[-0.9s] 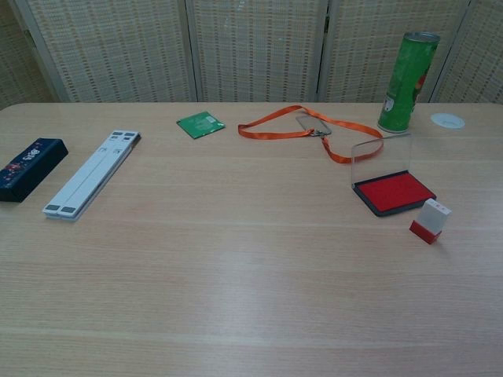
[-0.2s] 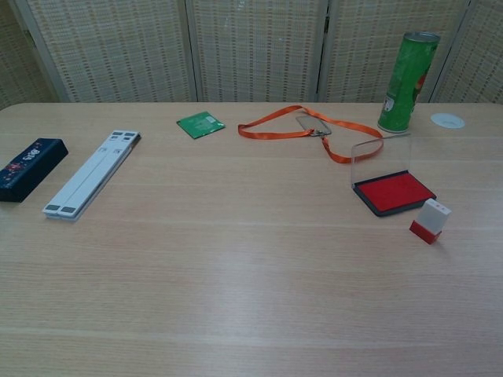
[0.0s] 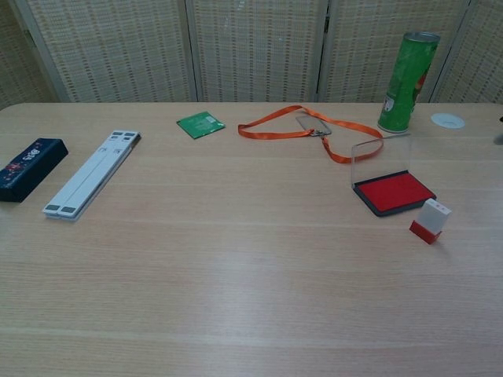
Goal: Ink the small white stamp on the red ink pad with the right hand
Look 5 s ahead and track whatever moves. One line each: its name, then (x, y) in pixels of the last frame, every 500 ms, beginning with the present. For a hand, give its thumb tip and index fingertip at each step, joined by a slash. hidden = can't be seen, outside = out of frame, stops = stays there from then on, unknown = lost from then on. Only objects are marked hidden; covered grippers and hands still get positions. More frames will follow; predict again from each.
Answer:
small white stamp with red base: (430, 221) (430, 221) (430, 221) (430, 221) (430, 221) (430, 221) (431, 221) (431, 212) (433, 187) (433, 176) (423, 176)
right robot hand: (501, 185)/(495, 142) (501, 214)/(446, 170) (468, 218)/(415, 177) (463, 225)/(415, 188) (451, 228)/(410, 196) (450, 227)/(413, 198) (445, 226)/(420, 205) (442, 217)/(425, 198) (444, 192)/(428, 173) (442, 180)/(429, 164) (431, 180)/(419, 163)

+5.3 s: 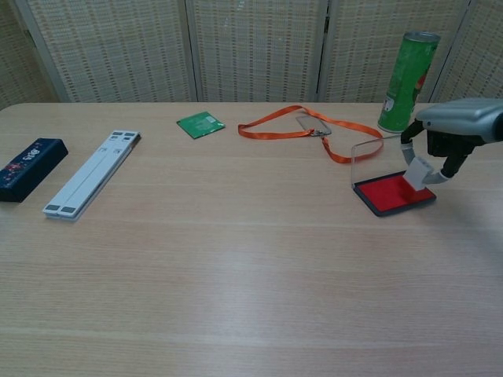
small white stamp with red base: (415, 177) (406, 181) (404, 184) (407, 181) (414, 194) (421, 221) (419, 227) (425, 228) (429, 229) stops
right robot hand: (424, 180)/(412, 164) (415, 183)/(402, 167) (412, 187)/(398, 170) (416, 185)/(401, 167) (424, 198)/(408, 180) (431, 227)/(412, 208) (429, 232)/(411, 214) (440, 237)/(402, 204) (467, 235)/(395, 173) (494, 218)/(417, 145) outside

